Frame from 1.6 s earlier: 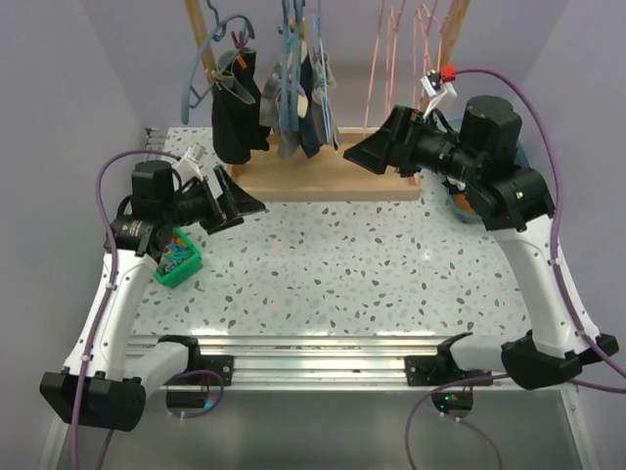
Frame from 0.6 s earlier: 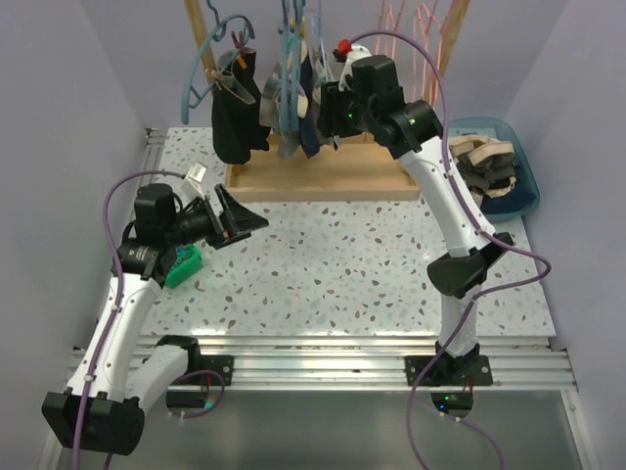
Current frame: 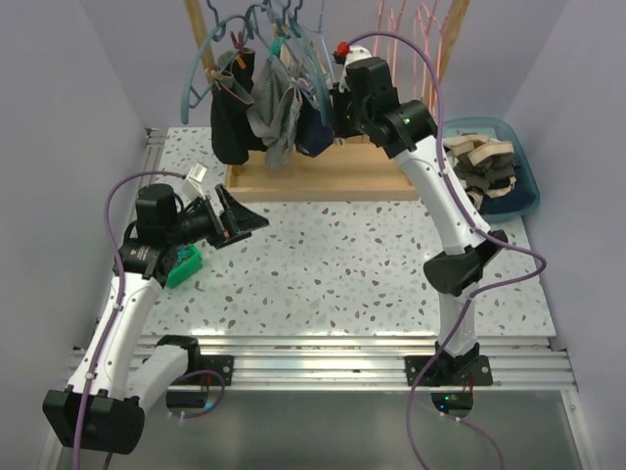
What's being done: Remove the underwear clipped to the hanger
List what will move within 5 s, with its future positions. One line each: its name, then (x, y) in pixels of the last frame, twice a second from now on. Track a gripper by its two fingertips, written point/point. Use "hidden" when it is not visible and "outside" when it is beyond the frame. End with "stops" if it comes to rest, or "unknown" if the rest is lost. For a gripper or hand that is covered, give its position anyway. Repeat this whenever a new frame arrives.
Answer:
light blue wire hanger: (321, 67) (341, 70) (363, 79) (384, 119) (404, 158) (417, 196) (357, 221) (343, 230) stops
grey underwear with beige trim: (321, 100) (336, 111) (350, 133) (375, 166) (400, 197) (418, 227) (369, 251) (361, 255) stops
pale teal clothespin: hidden hidden (367, 113) hidden hidden hidden (349, 252) (341, 254) (339, 255) hidden (342, 252)
grey clothespin: hidden hidden (352, 79) (371, 118) (390, 156) (402, 194) (344, 225) hidden hidden hidden (332, 231)
teal plastic hanger: (309, 59) (307, 60) (303, 61) (300, 60) (297, 59) (293, 59) (292, 59) (293, 59) stops
lilac clothespin: (317, 86) (314, 88) (309, 91) (299, 88) (289, 86) (281, 83) (280, 84) (284, 84) (288, 86) (291, 87) (293, 89)
robot's left gripper: (251, 231)/(267, 220) (252, 231)/(268, 219) (254, 227)/(270, 214) (255, 215)/(271, 203) (271, 228)/(292, 220) (268, 227)/(290, 220) (265, 251)/(288, 239) (307, 254)/(336, 244) (320, 244)/(353, 235) (317, 253)/(344, 247) (292, 273)/(315, 266)
robot's right gripper: (334, 122)/(335, 122) (358, 103)/(359, 103) (389, 162)/(389, 162) (424, 231)/(424, 231) (420, 282)/(420, 282) (426, 266)/(426, 266) (379, 284)/(379, 284) (367, 291)/(367, 291) stops

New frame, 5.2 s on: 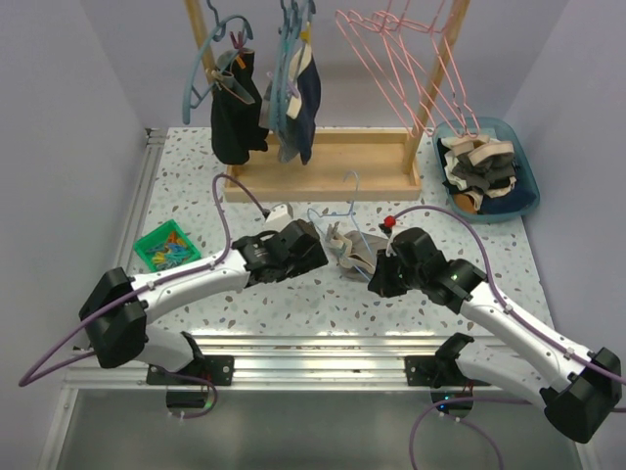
light blue wire hanger: (344, 229) (346, 228) (346, 228) (346, 228) (346, 228) (345, 225) (344, 222) (346, 223) (358, 229) (370, 230) (368, 232)
grey clothespin: (333, 230) hidden hidden hidden hidden hidden hidden hidden (347, 229) (359, 230) (358, 233)
robot's left gripper: (295, 268)/(324, 257) (319, 255)/(349, 244) (326, 249)/(356, 237) (331, 251)/(349, 245) (333, 246)/(339, 243) (329, 239)/(336, 236) (333, 247)/(339, 244) (330, 244)/(336, 241) (336, 245)/(341, 241) (227, 223)/(232, 217) (162, 252)/(167, 246)
robot's right gripper: (370, 287)/(370, 287) (371, 286)/(371, 286) (371, 287)/(371, 287) (371, 287)/(371, 287) (371, 287)/(371, 287) (368, 284)/(368, 284) (367, 285)/(367, 285) (366, 283)/(366, 283) (373, 292)/(373, 292) (383, 294)/(383, 294) (385, 298)/(385, 297)

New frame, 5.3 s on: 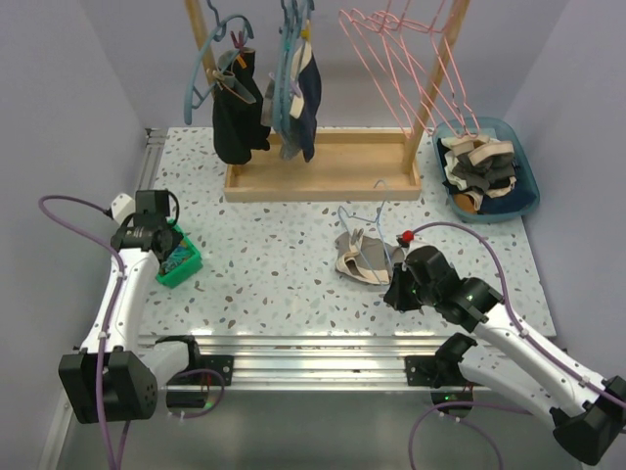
light blue wire hanger: (366, 233) (360, 235) (347, 235) (345, 234) stops
grey clothespin: (356, 236) (347, 240) (335, 240) (332, 240) (332, 237) stops
robot's left gripper: (161, 251)/(170, 241) (163, 246)/(189, 219) (247, 238)/(276, 220) (299, 232)/(330, 220) (309, 229)/(336, 219) (305, 235)/(330, 225) (307, 240)/(331, 230) (304, 244)/(325, 235) (293, 262)/(314, 250) (312, 244)/(335, 223) (315, 247)/(334, 224)
robot's right gripper: (386, 299)/(386, 299) (383, 301)/(383, 301) (375, 299)/(375, 299) (372, 298)/(372, 298) (372, 296)/(372, 296) (370, 293)/(370, 293) (369, 291)/(369, 291) (370, 290)/(370, 290) stops

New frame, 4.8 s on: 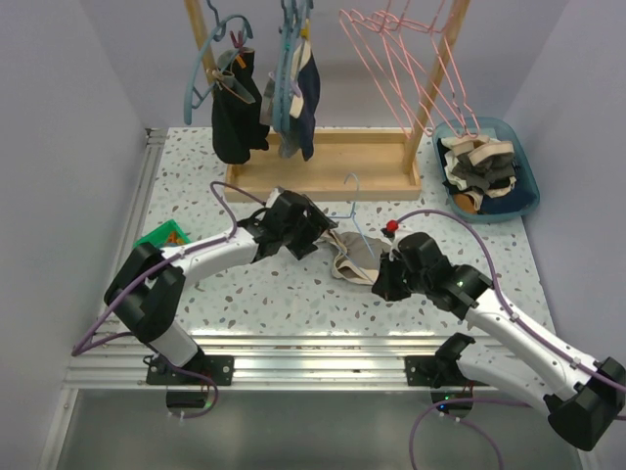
light blue wire hanger: (346, 229) (346, 229) (346, 229) (348, 229) (356, 225) (363, 222) (380, 186) (351, 86) (347, 48) (351, 54) (358, 64)
grey clothespin: (330, 235) (328, 235) (325, 235) (327, 227) (206, 226) hidden (177, 260) hidden hidden hidden hidden
robot's left gripper: (316, 246)/(335, 225) (316, 249)/(329, 231) (320, 239)/(320, 239) (319, 228)/(319, 227) (204, 226)/(204, 226) (168, 260)/(169, 259) (157, 263)/(178, 233) (170, 260)/(191, 231) (176, 260)/(197, 232) (179, 257)/(200, 229) (179, 251)/(200, 223)
robot's right gripper: (374, 289)/(374, 289) (374, 290)/(375, 290) (375, 290)/(375, 290) (375, 290)/(375, 290) (378, 288)/(378, 288) (386, 290)/(386, 290) (400, 261)/(400, 261) (367, 173)/(367, 173) (360, 108)/(360, 108) (359, 128)/(362, 128) (355, 181)/(392, 174)

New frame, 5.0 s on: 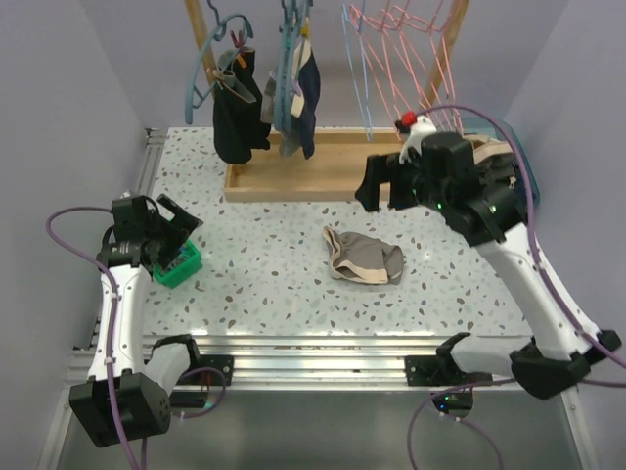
grey underwear with beige trim: (364, 256) (364, 256) (356, 251) (422, 236) (476, 164) (482, 157) stops
robot's left gripper: (179, 250)/(200, 222) (181, 250)/(202, 222) (179, 252)/(201, 225) (181, 257)/(203, 230) (184, 257)/(206, 231) (186, 250)/(208, 224) (191, 241)/(213, 216) (193, 227)/(216, 203) (194, 231)/(216, 208) stops
robot's right gripper: (357, 194)/(392, 186) (348, 277)/(379, 269) (343, 263)/(367, 261) (421, 236)/(421, 236) (499, 142)/(500, 143) (486, 127)/(508, 152) (485, 102)/(511, 128) (381, 71)/(404, 64) (285, 148)/(315, 134) (289, 141)/(322, 132) (281, 126)/(315, 120)

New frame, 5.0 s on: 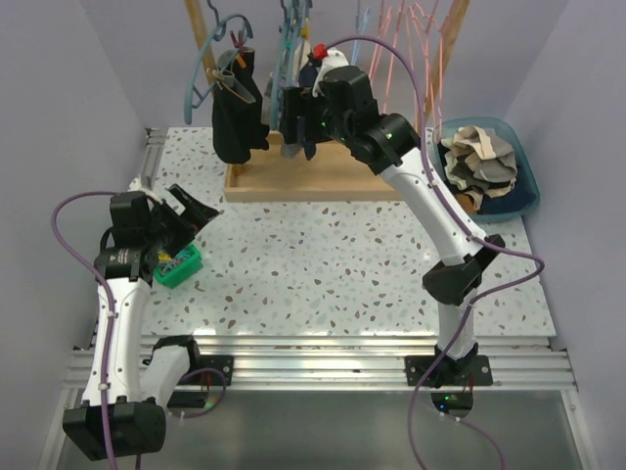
teal plastic hanger: (296, 61) (299, 61) (306, 59) (307, 57) (309, 56) (325, 48) (335, 40) (356, 62) (368, 166) (408, 195) (346, 219)
navy underwear with cream waistband: (306, 100) (312, 100) (316, 102) (316, 100) (318, 99) (333, 109) (342, 102) (359, 136) (384, 231) (411, 262) (373, 260)
yellow clothespin: (304, 31) (297, 30) (290, 31) (289, 28) (289, 25) (306, 36) (313, 25) (329, 58) (338, 168) (390, 195) (323, 222)
lilac clothespin: (296, 87) hidden hidden hidden hidden (333, 76) (341, 69) (373, 111) (390, 209) (423, 235) (363, 254)
robot's left gripper: (194, 235)/(216, 212) (194, 237)/(217, 214) (197, 241)/(219, 218) (198, 241)/(221, 219) (198, 242)/(221, 219) (198, 242)/(221, 219) (200, 243)/(222, 220) (201, 242)/(223, 219) (204, 241)/(226, 218) (220, 232)/(240, 212) (240, 236)/(258, 217)
robot's right gripper: (281, 127)/(316, 121) (294, 111)/(326, 110) (315, 107)/(331, 105) (319, 108)/(333, 104) (320, 105)/(323, 104) (330, 92)/(335, 91) (347, 75)/(352, 74) (366, 119)/(371, 118) (396, 206)/(400, 204) (425, 246)/(429, 245) (375, 261)/(379, 259)

